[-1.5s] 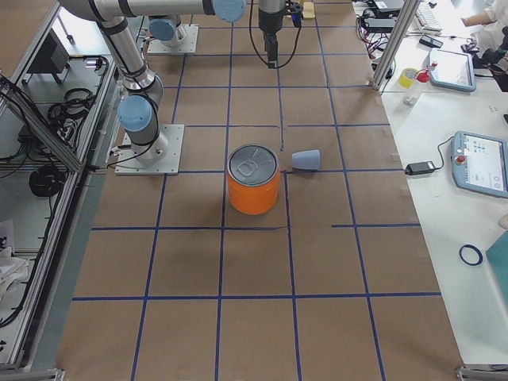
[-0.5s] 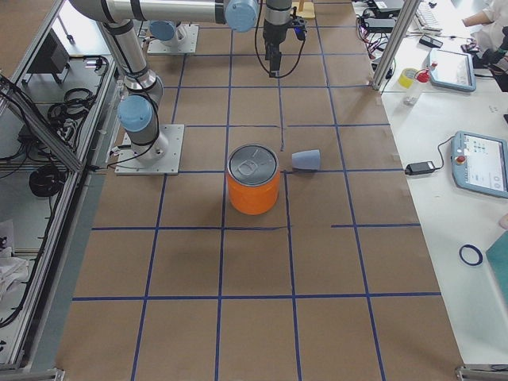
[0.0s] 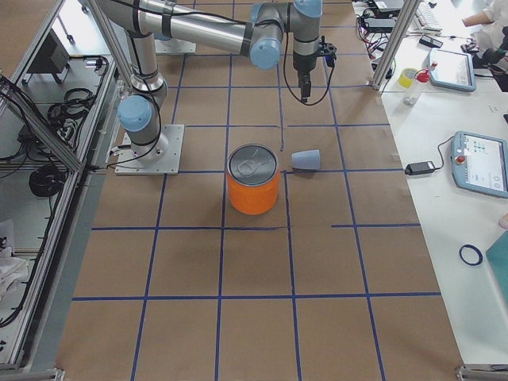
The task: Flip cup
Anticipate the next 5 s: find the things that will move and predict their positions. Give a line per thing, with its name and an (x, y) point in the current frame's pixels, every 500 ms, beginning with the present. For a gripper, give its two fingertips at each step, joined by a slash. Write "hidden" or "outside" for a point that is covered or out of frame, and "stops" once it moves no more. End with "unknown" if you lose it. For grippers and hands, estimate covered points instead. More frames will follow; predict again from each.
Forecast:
light blue cup: (306, 160) (306, 160) (306, 160) (305, 156) (305, 143) (304, 129) (300, 111) (289, 83) (286, 79) (283, 77) (280, 75)
robot's right gripper: (300, 87)/(303, 102) (313, 129)/(313, 145) (315, 147)/(315, 164) (313, 154)/(314, 171) (314, 156)/(314, 172) (317, 145)/(318, 160) (306, 99)/(311, 113) (288, 73)/(299, 82) (275, 65)/(290, 69) (273, 68)/(288, 69) (273, 73)/(288, 72)

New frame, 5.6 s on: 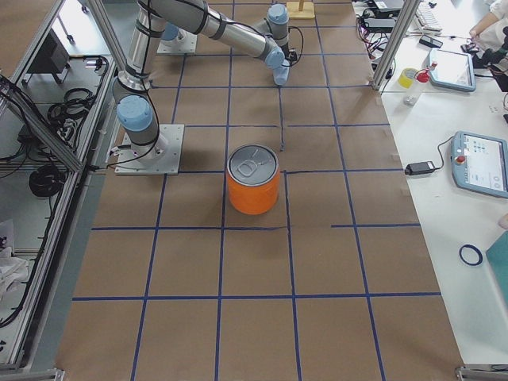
light blue cup: (280, 72) (280, 72) (280, 72) (280, 72) (280, 72) (280, 72) (280, 72) (282, 68) (283, 64) (289, 56) (296, 42)
robot's left gripper: outside/(274, 1) outside/(275, 2) (278, 7)/(281, 13) (289, 29)/(293, 34) (289, 52)/(292, 55) (285, 62)/(288, 66) (281, 68)/(284, 71) (281, 70)/(283, 72) (289, 64)/(290, 64) (295, 54)/(295, 55) (303, 39)/(303, 40)
robot's right gripper: (273, 69)/(291, 68) (273, 55)/(292, 54) (277, 42)/(298, 43) (279, 41)/(300, 46) (281, 40)/(298, 49) (274, 41)/(284, 53) (274, 39)/(277, 54) (276, 38)/(277, 54) (275, 40)/(275, 57) stops

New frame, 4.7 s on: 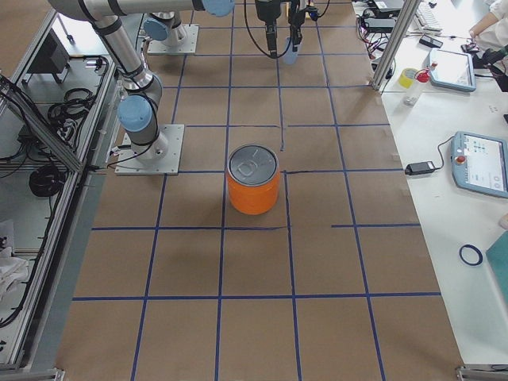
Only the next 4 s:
light blue cup: (291, 52) (300, 33) (302, 24) (301, 23) (300, 24) (298, 28) stops
robot's left gripper: (300, 46)/(300, 46) (306, 33)/(306, 34) (307, 27)/(307, 28) (306, 27)/(306, 28) (304, 30)/(304, 31) (303, 33)/(303, 34) (299, 21)/(302, 30) (292, 2)/(297, 13) outside

